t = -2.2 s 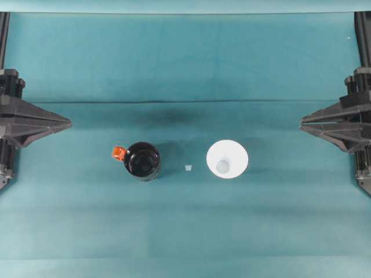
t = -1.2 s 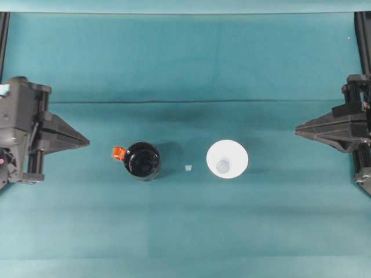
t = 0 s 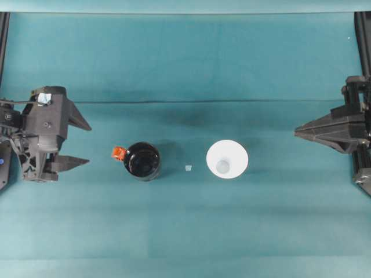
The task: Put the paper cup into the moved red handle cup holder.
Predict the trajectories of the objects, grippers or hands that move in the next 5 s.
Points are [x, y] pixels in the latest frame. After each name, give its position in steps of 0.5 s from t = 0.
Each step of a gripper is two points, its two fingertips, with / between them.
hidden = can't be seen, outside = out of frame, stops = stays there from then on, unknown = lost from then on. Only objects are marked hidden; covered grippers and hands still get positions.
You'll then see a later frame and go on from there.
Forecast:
black cup holder with red handle: [140, 160] [140, 160] [140, 160] [140, 160] [140, 160] [140, 160] [140, 160] [141, 162] [144, 150] [163, 143] [180, 144]
robot's left gripper: [97, 127]/[93, 165] [110, 130]/[104, 167] [126, 134]/[119, 169] [131, 135]/[124, 170] [131, 135]/[124, 170] [131, 136]/[125, 170] [133, 138]/[127, 169] [131, 154]/[129, 164] [134, 143]/[132, 153] [138, 129]/[136, 141] [167, 133]/[165, 145]

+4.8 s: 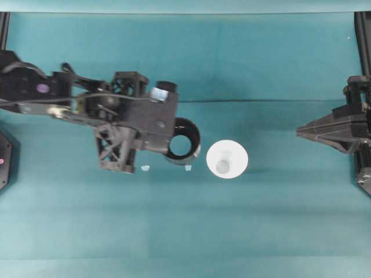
black cup holder with red handle: [178, 140] [182, 149] [183, 159] stops
robot's left gripper: [161, 132]/[159, 144] [169, 142]/[167, 153] [170, 152]/[168, 162] [174, 153]/[172, 163] [172, 155]/[170, 164] [172, 155]/[171, 164] [174, 144]/[167, 177] [158, 134]/[152, 170] [126, 129]/[119, 168] [115, 127]/[109, 166] [115, 127]/[108, 166]
robot's right gripper: [300, 131]/[300, 131] [300, 131]/[300, 131] [300, 131]/[300, 131] [300, 132]/[300, 132] [300, 132]/[300, 132] [300, 132]/[300, 132] [300, 132]/[300, 131] [300, 130]/[300, 130] [302, 134]/[306, 112] [267, 133]/[283, 96] [232, 146]/[250, 112]

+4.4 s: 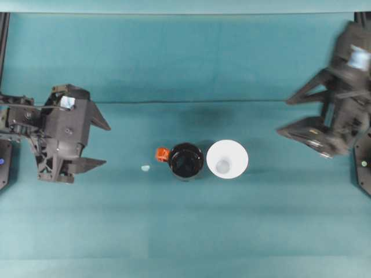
white paper cup: [227, 159] [227, 159] [227, 159] [227, 159] [227, 160] [220, 148] [214, 135] [199, 137] [191, 148] [186, 155] [186, 157]
robot's right gripper: [276, 136]/[290, 97] [235, 143]/[253, 107] [226, 157]/[243, 124] [226, 159]/[242, 127] [232, 149]/[233, 148] [232, 147]/[232, 147] [236, 115]/[236, 115] [206, 119]/[206, 119] [193, 135]/[193, 135] [193, 140]/[193, 140] [191, 142]/[191, 142]

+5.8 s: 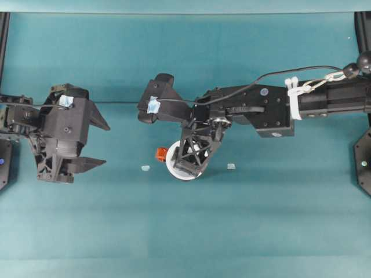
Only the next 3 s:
robot's right gripper: [186, 155]/[196, 132] [182, 156]/[195, 126] [183, 144]/[196, 111] [188, 141]/[200, 106] stops

